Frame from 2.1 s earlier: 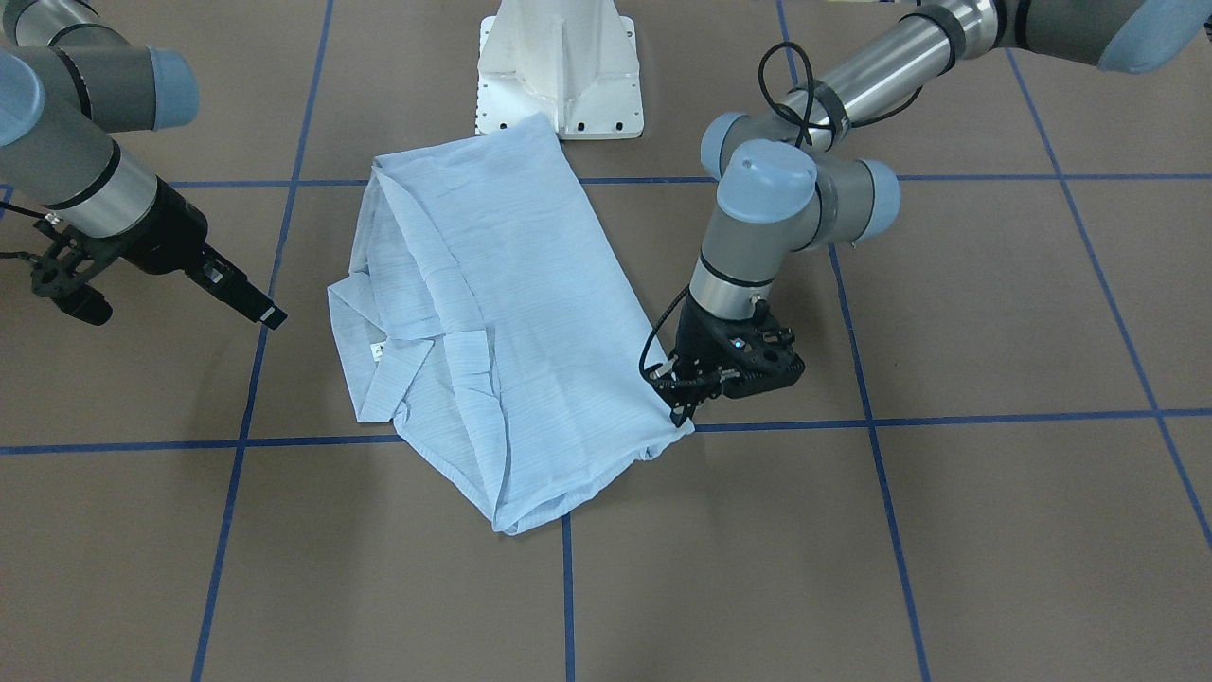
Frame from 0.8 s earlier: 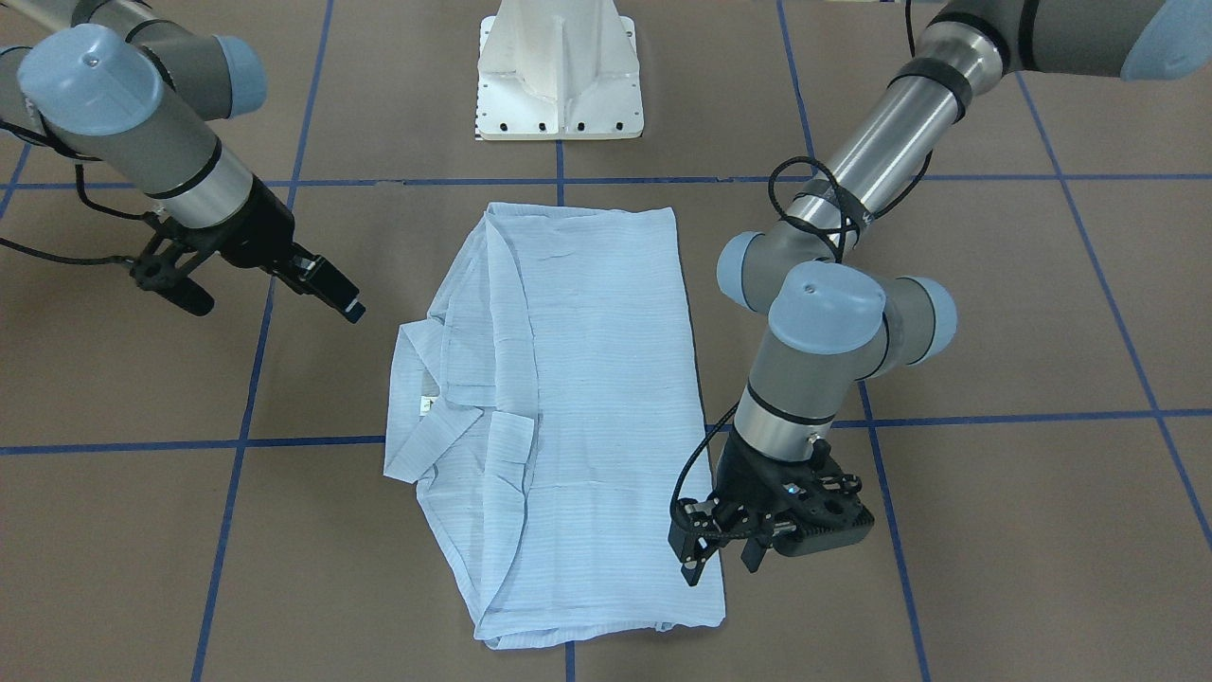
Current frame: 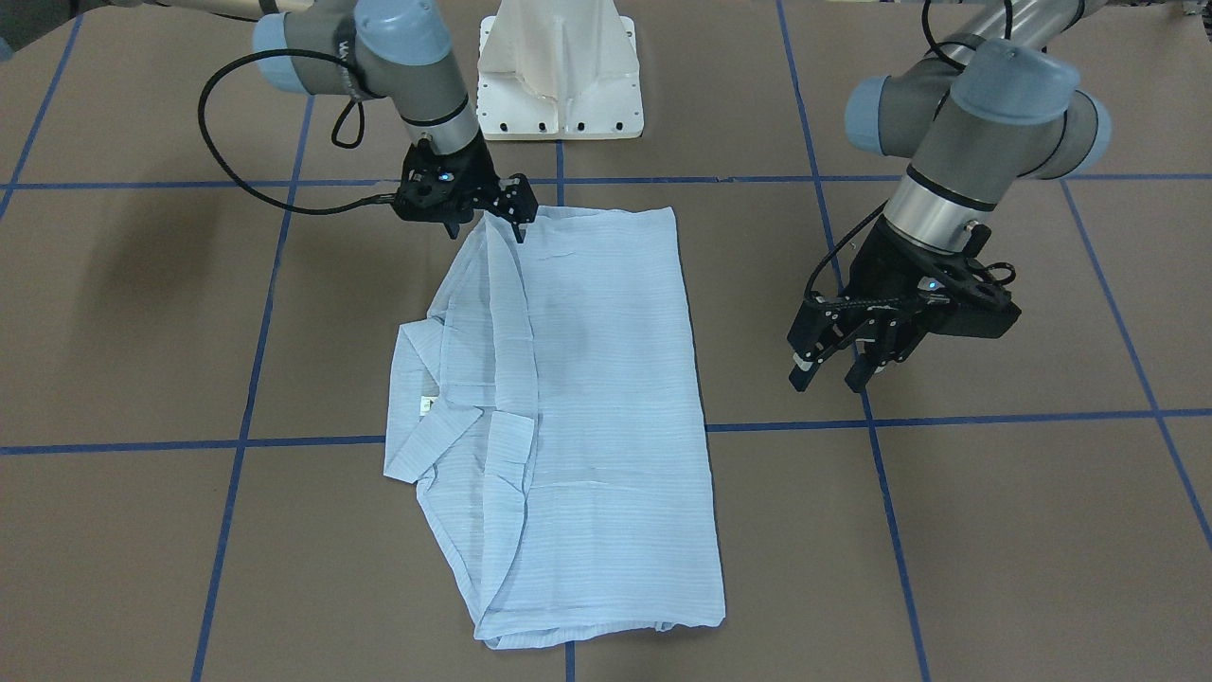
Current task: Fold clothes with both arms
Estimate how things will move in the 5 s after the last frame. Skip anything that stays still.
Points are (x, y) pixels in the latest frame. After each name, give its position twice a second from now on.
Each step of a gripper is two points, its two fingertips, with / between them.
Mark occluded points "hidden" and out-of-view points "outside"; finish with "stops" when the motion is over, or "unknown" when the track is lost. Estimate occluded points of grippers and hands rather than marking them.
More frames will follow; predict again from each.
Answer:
robot's right gripper: (520, 239)/(459, 236) (541, 231)/(480, 239) (519, 234)/(462, 248) (492, 244)/(436, 259) (436, 254)/(376, 268) (410, 252)/(346, 263) (465, 249)/(400, 240) (501, 240)/(463, 209) (504, 230)/(481, 197) stops

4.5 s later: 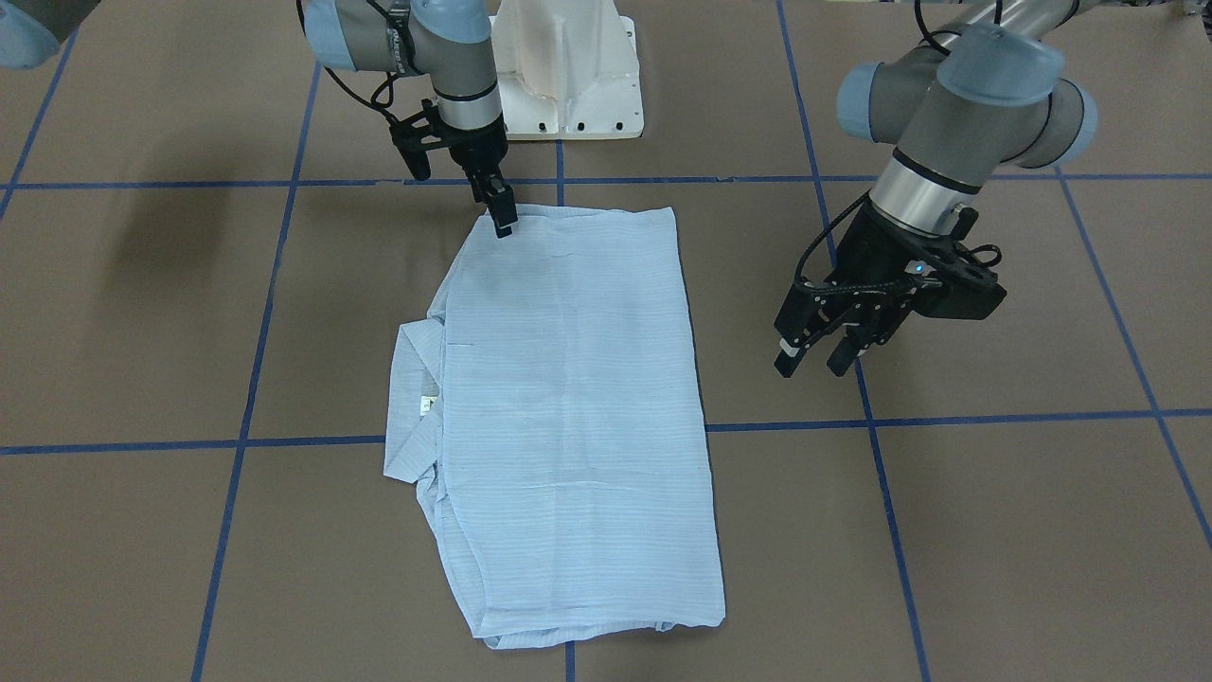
robot's left gripper: (831, 373)/(783, 373) (832, 372)/(784, 373) (832, 370)/(784, 370) (831, 368)/(783, 368) (828, 367)/(781, 368) (755, 327)/(715, 333) (686, 241)/(658, 257) (676, 201)/(654, 221) (676, 202)/(655, 222) (676, 211)/(658, 228) (662, 218)/(659, 220)
robot's right gripper: (504, 235)/(483, 202) (505, 234)/(485, 202) (505, 231)/(486, 201) (501, 225)/(492, 211) (499, 219)/(498, 219) (498, 213)/(497, 213) stops

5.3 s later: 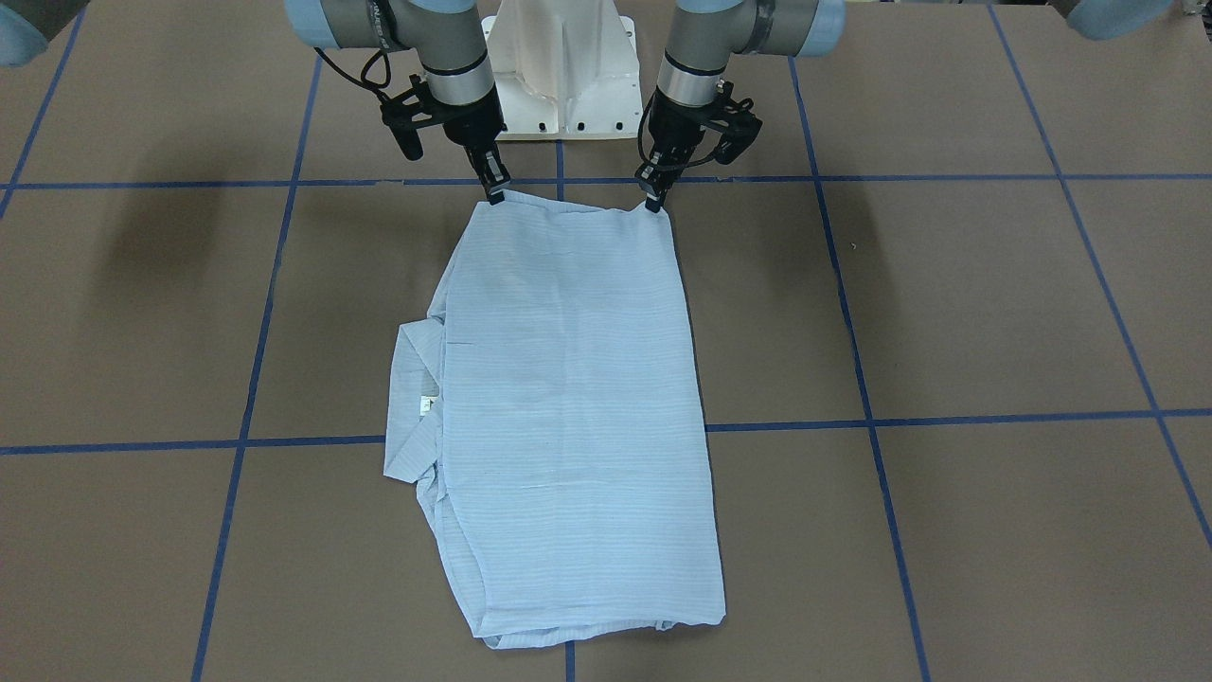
light blue shirt: (566, 426) (555, 391) (545, 356) (539, 358) (539, 391) (546, 405) (553, 420) stops
robot's left gripper: (653, 211)/(653, 211) (634, 154)/(634, 154) (627, 120)/(627, 120) (630, 196)/(629, 196) (644, 308)/(644, 308) (652, 408)/(652, 408) (681, 477)/(681, 477) (686, 505)/(686, 506) (728, 540)/(713, 548) (788, 500)/(770, 505) (927, 393)/(885, 390)
robot's right gripper: (497, 202)/(497, 201) (482, 131)/(482, 131) (456, 128)/(456, 128) (463, 220)/(462, 220) (470, 341)/(470, 341) (466, 415)/(466, 415) (464, 458)/(464, 458) (459, 487)/(458, 485) (460, 537)/(431, 498) (396, 551)/(347, 498) (203, 522)/(139, 489)

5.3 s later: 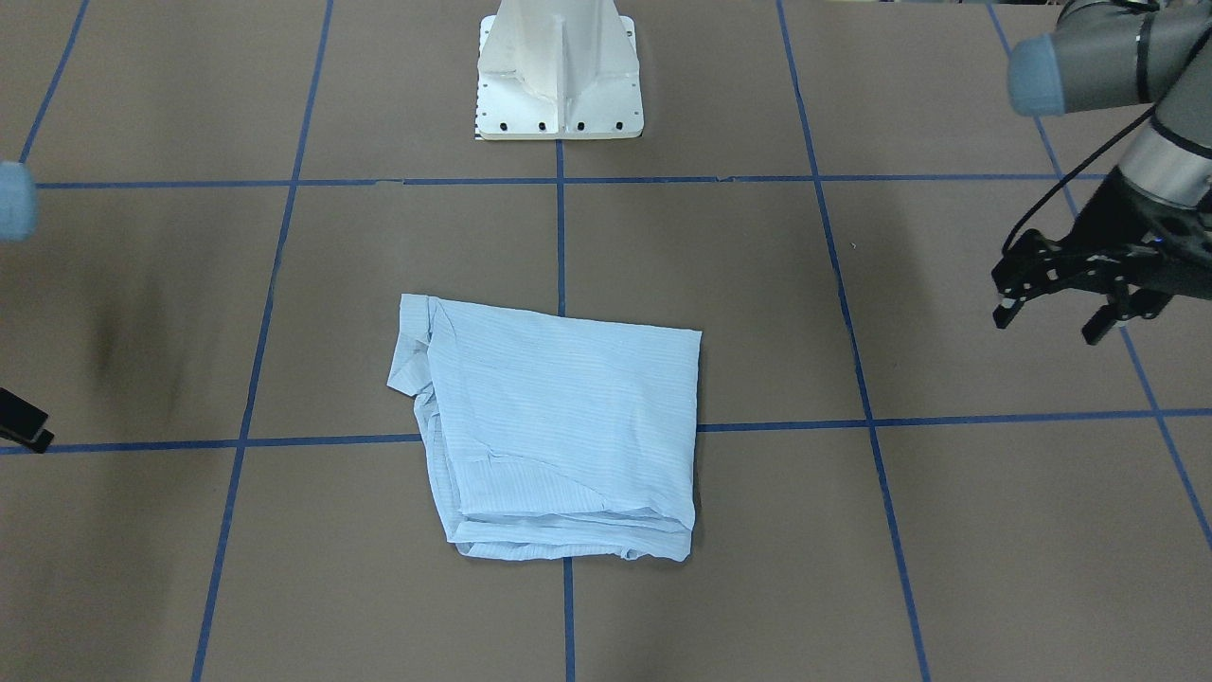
robot's left gripper: (1072, 343)/(1000, 330) outside/(1175, 290) outside outside outside outside stops
robot's right gripper: (53, 449)/outside outside outside outside outside outside stops

